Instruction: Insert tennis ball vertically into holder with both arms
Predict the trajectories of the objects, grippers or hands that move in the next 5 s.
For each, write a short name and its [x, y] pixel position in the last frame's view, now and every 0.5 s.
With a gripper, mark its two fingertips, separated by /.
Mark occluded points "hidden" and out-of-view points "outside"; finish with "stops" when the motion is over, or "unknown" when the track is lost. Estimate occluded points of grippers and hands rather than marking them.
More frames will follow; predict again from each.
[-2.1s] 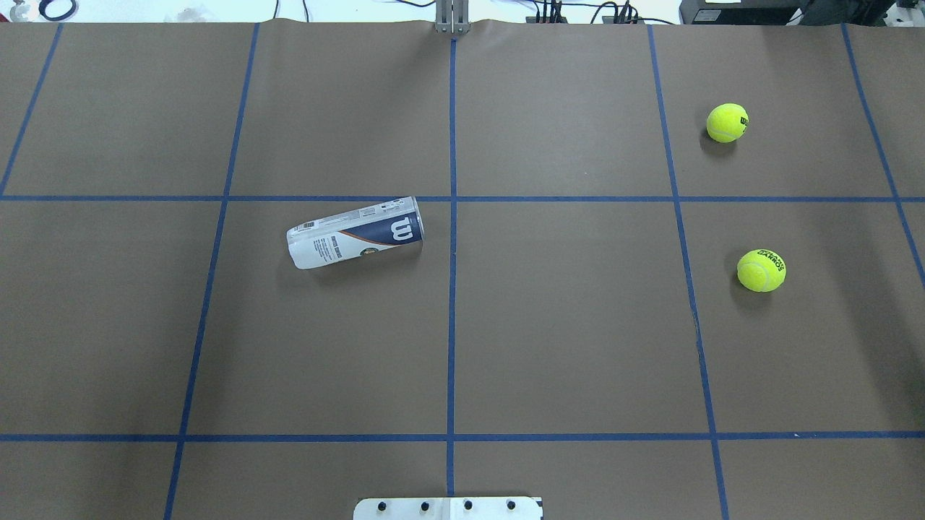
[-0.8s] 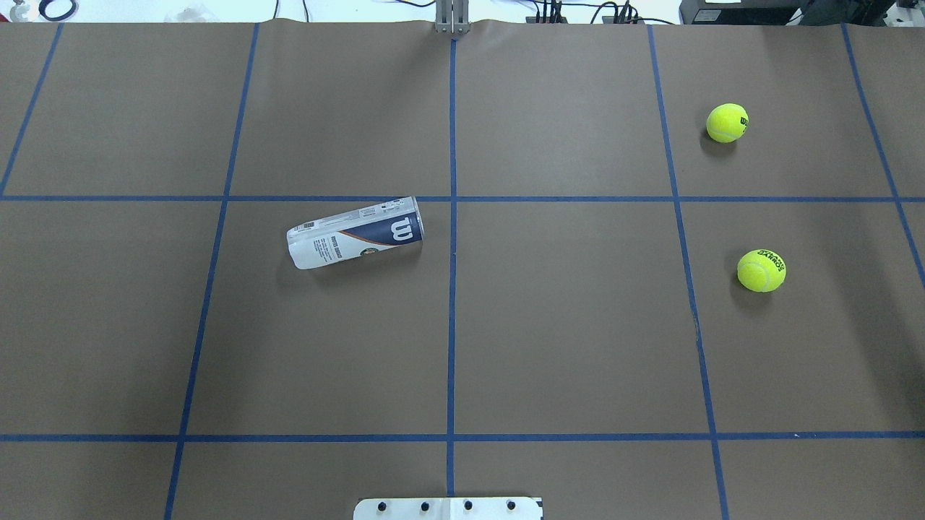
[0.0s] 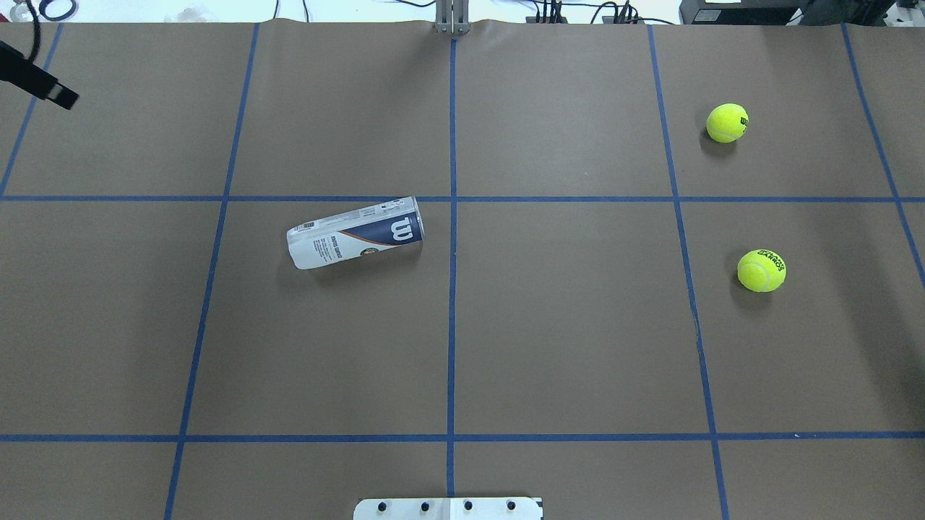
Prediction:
robot's left gripper: [20, 74]/[67, 103] [194, 125]/[223, 171] [311, 165]/[334, 218] [388, 179]/[409, 230] [409, 181]/[427, 229] [408, 183]/[423, 230] [407, 188]/[422, 235] stops

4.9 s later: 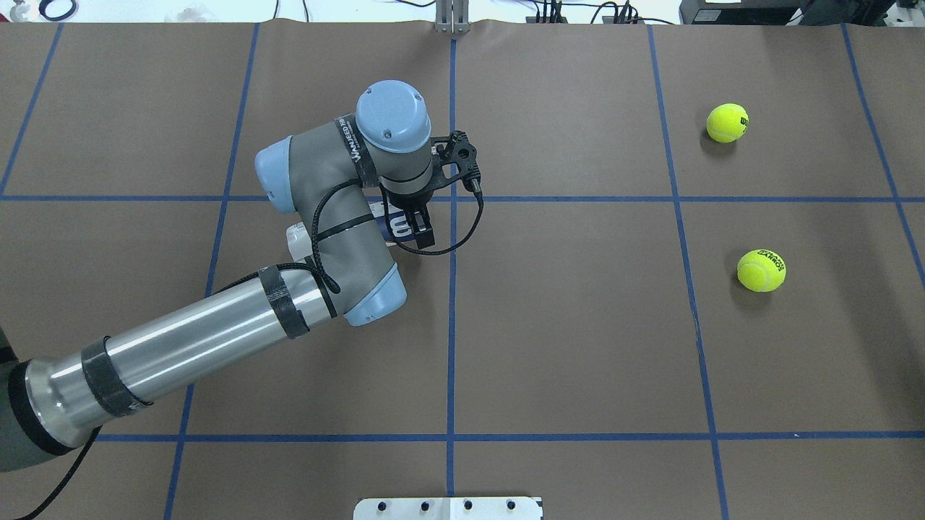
clear tennis ball can: [353, 231] [354, 233] [355, 235] [363, 225] [378, 204] [393, 183] [408, 166] [402, 165] [422, 187] [435, 196] [428, 194]
robot's left gripper: [408, 194]/[422, 239] [409, 196]/[423, 241] [411, 201]/[425, 246] [412, 206]/[425, 249] [416, 203]/[428, 241] [432, 154]/[448, 194] [450, 109]/[475, 147] [420, 100]/[447, 136] [418, 116]/[446, 152] [422, 141]/[453, 175] [417, 137]/[449, 173]

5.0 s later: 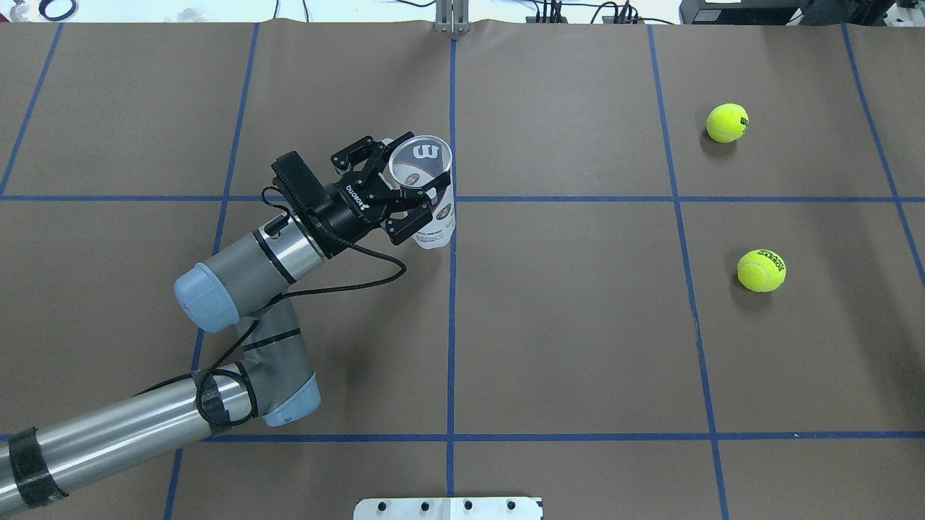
clear tennis ball can: [428, 194] [429, 195] [432, 200] [430, 203] [429, 204] [425, 210] stops
robot's left gripper: [417, 137]/[449, 173] [419, 141]/[451, 176] [423, 146]/[455, 180] [422, 150]/[453, 184] [419, 151]/[451, 185] [415, 149]/[450, 187] [412, 149]/[450, 191] [409, 146]/[448, 188] [380, 139]/[420, 184] [306, 171]/[344, 211] [309, 224]/[342, 263]

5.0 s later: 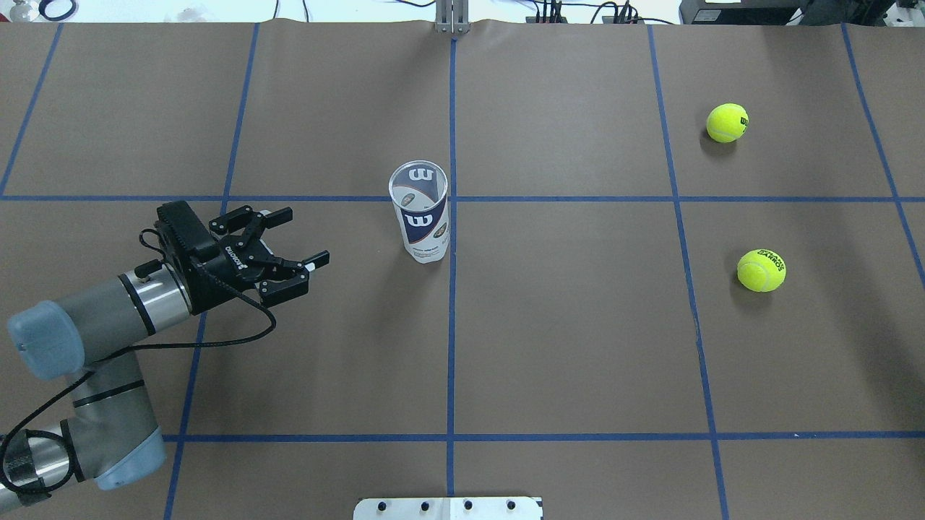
yellow tennis ball: [760, 270] [760, 270] [760, 270] [760, 270] [760, 270] [761, 270] [761, 266] [761, 258] [753, 238] [728, 208] [704, 193]
robot's left gripper: [309, 223]/[342, 263] [348, 229]/[382, 267] [352, 229]/[386, 266] [351, 226]/[386, 263] [350, 222]/[384, 260] [348, 223]/[382, 260] [347, 223]/[381, 260] [345, 224]/[379, 261] [346, 225]/[380, 263] [364, 225]/[398, 261] [382, 211]/[418, 246]
robot's right gripper: outside [920, 191]/outside [810, 212]/[863, 215] [759, 245]/[811, 242] [743, 267]/[793, 261] [735, 283]/[785, 274] [731, 281]/[779, 272] [734, 277]/[775, 269] [734, 243]/[771, 238] [700, 212]/[738, 206] [676, 199]/[712, 193]

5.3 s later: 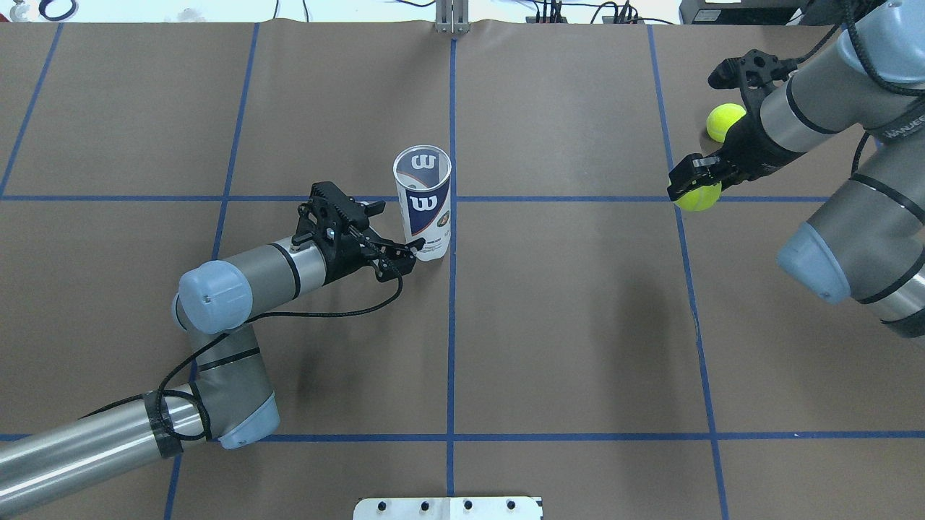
yellow tennis ball: [697, 189] [690, 185] [688, 185] [679, 180] [649, 175] [611, 171] [578, 166] [550, 162] [503, 168] [458, 158] [432, 153]
robot's left gripper: [386, 208]/[422, 242] [399, 219]/[434, 253] [404, 223]/[439, 258] [411, 222]/[447, 256] [414, 220]/[450, 253] [412, 217]/[449, 250] [412, 215]/[449, 248] stops
robot's right gripper: [670, 195]/[707, 189] [664, 192]/[701, 186] [662, 193]/[699, 187] [651, 185]/[688, 179] [622, 176]/[659, 169] [581, 174]/[619, 170] [552, 170]/[591, 168] [523, 164]/[565, 164] [476, 171]/[521, 172] [423, 160]/[470, 163] [395, 139]/[443, 143]

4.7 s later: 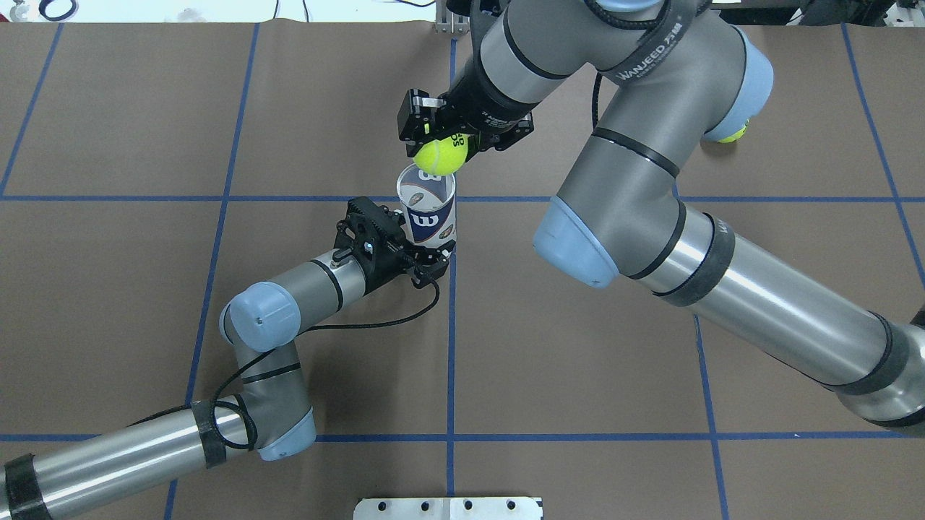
yellow tennis ball: [441, 150] [424, 155] [409, 159] [415, 167] [431, 176] [426, 181] stops
robot's right gripper: [410, 150]/[457, 155] [391, 138]/[438, 142] [382, 163]/[429, 165] [392, 171]/[438, 173] [408, 179]/[454, 181] [401, 177]/[460, 179] [395, 170]/[461, 175] [395, 167]/[461, 172] [399, 164]/[458, 170] [426, 150]/[441, 151] [438, 139]/[438, 139]

